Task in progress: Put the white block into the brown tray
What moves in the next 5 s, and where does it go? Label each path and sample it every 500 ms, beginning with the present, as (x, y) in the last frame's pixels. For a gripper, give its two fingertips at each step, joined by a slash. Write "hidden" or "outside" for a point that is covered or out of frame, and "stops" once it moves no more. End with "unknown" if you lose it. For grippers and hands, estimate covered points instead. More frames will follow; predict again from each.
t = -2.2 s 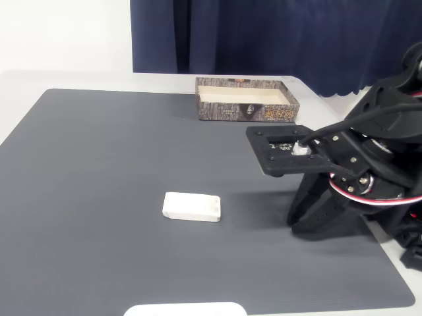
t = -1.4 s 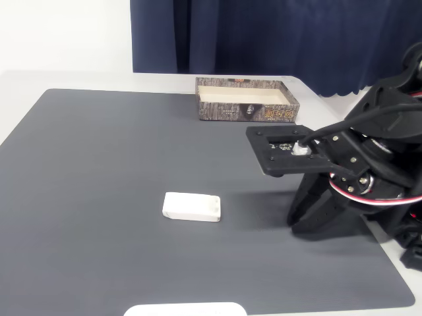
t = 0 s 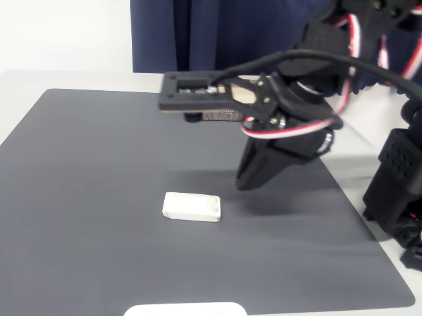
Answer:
white block: (192, 207) (192, 207) (192, 207) (192, 207) (192, 207) (192, 207) (192, 207) (192, 207) (191, 208) (190, 207) (191, 178)
gripper: (243, 189)/(243, 189) (216, 195)/(216, 195) (195, 190)/(195, 190) (196, 185)/(198, 208) (197, 183)/(198, 211) (196, 193)/(196, 220) (194, 198)/(194, 224) (193, 199)/(193, 221) (195, 203)/(195, 223) (196, 205)/(195, 221) (195, 171)/(193, 185)

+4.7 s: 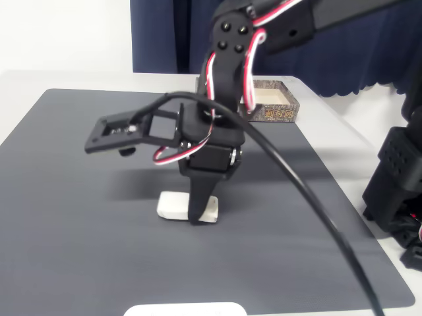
white block: (188, 207) (193, 159) (214, 111) (232, 98) (249, 85) (250, 84) (247, 88) (244, 94) (241, 98) (237, 100) (235, 101)
gripper: (192, 203)/(191, 218) (198, 156)/(196, 169) (222, 108)/(216, 115) (250, 81)/(244, 86) (257, 84)/(251, 88) (253, 82)/(252, 88) (250, 86)/(251, 92) (246, 90)/(249, 96) (242, 94)/(243, 100) (238, 99)/(240, 108) (237, 97)/(236, 114)

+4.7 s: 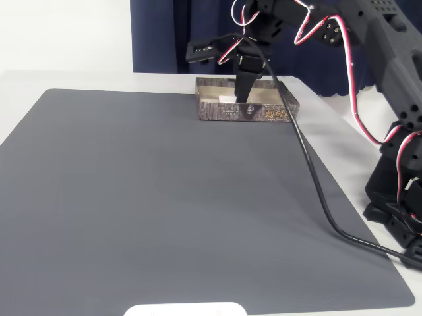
gripper: (237, 98)/(237, 113) (235, 93)/(234, 111) (235, 90)/(233, 107) (233, 77)/(232, 88) (241, 75)/(241, 75) (253, 143)/(253, 143) (296, 187)/(296, 187) (294, 214)/(294, 214) (293, 230)/(293, 230) (309, 233)/(309, 233) (312, 233)/(312, 233)

